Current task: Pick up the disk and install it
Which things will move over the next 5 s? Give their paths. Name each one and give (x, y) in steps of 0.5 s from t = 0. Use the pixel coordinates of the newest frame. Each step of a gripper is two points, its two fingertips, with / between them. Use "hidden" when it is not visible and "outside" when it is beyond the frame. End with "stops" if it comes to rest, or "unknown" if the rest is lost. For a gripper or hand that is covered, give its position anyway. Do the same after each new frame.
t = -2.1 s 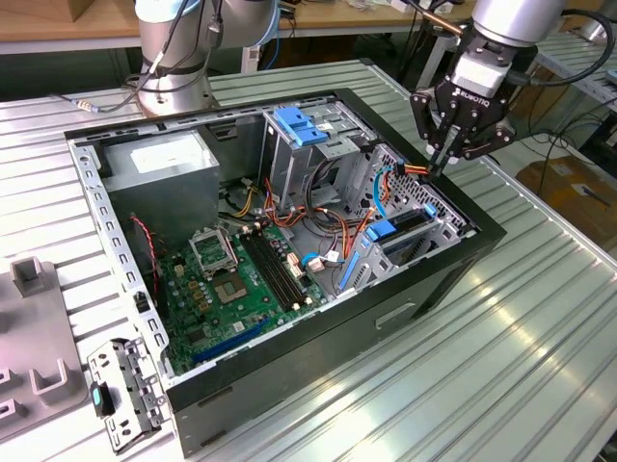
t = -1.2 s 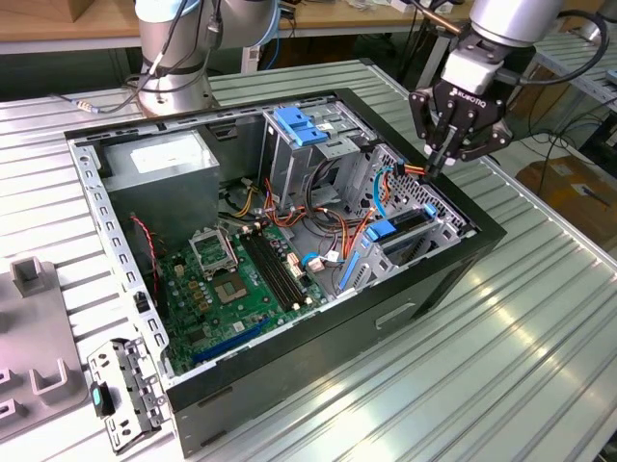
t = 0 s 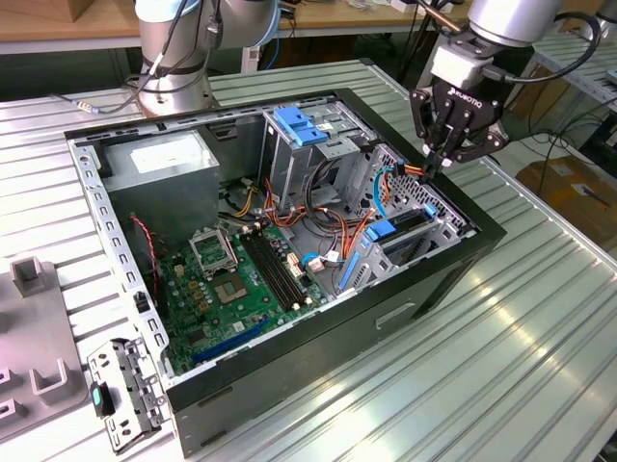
gripper: (430, 169)/(434, 172) (429, 170)/(433, 173) (429, 170)/(432, 173) (427, 171)/(431, 174) (427, 171)/(431, 174) (418, 178)/(422, 181) (419, 182)/(422, 185) (419, 182)/(423, 185) (419, 182)/(423, 185) stops

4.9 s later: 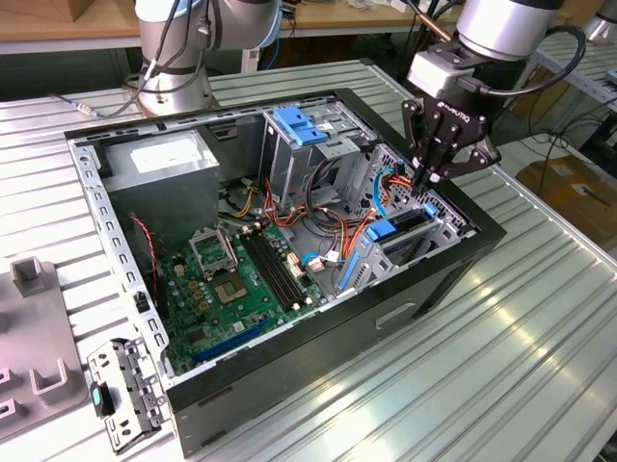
multicoloured SATA power cable: (399, 183) (398, 187) (398, 190) (397, 193) stops
gripper: (421, 185)/(425, 188) (423, 192)/(427, 196) (420, 196)/(424, 199) (418, 198)/(421, 201) (416, 201)/(420, 204) stops

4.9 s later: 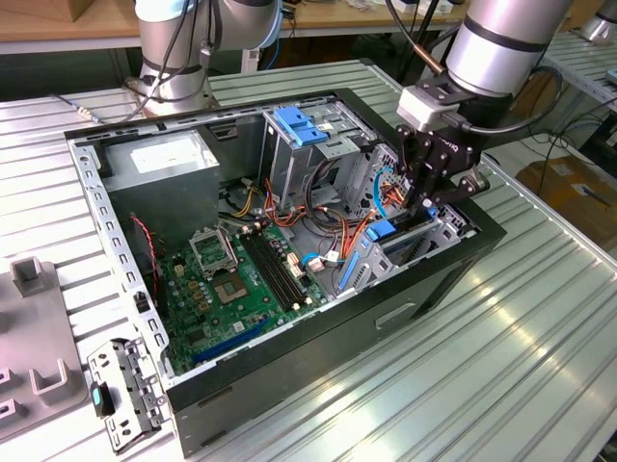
gripper: (413, 205)/(417, 209) (414, 198)/(422, 206) (418, 202)/(418, 202) (418, 201)/(418, 202) (418, 201)/(419, 201) (418, 201)/(419, 201) (415, 202)/(416, 202) (405, 206)/(406, 206) (406, 205)/(406, 205) (417, 184)/(417, 185) (418, 174)/(419, 175)

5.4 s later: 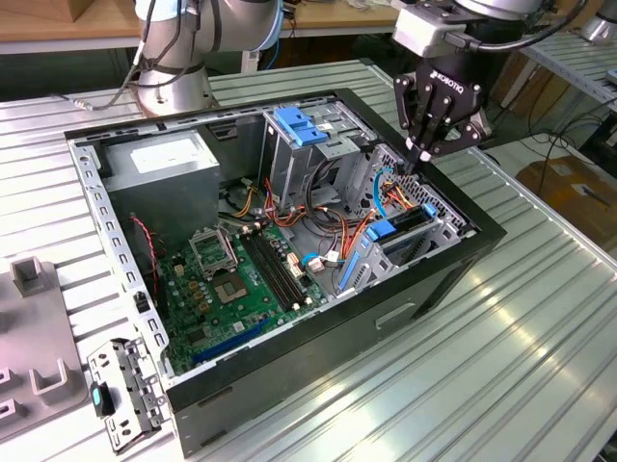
gripper: (414, 168)/(414, 168) (409, 163)/(410, 163) (400, 155)/(401, 155) (400, 154)/(400, 155) (401, 156)/(402, 157) (395, 157)/(406, 164) (392, 161)/(406, 170) (393, 164)/(407, 172) (400, 168)/(400, 168) (395, 170)/(402, 174) (395, 173)/(399, 176)

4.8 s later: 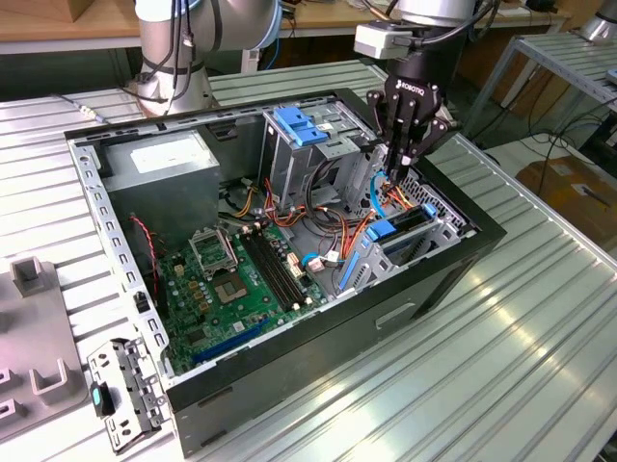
gripper: (394, 173)/(401, 177) (396, 174)/(399, 176) (393, 177)/(396, 179) (393, 181)/(396, 183) (398, 188)/(401, 191) (402, 193)/(405, 195) (402, 194)/(405, 196) (405, 199)/(409, 202) (409, 203)/(412, 206) stops

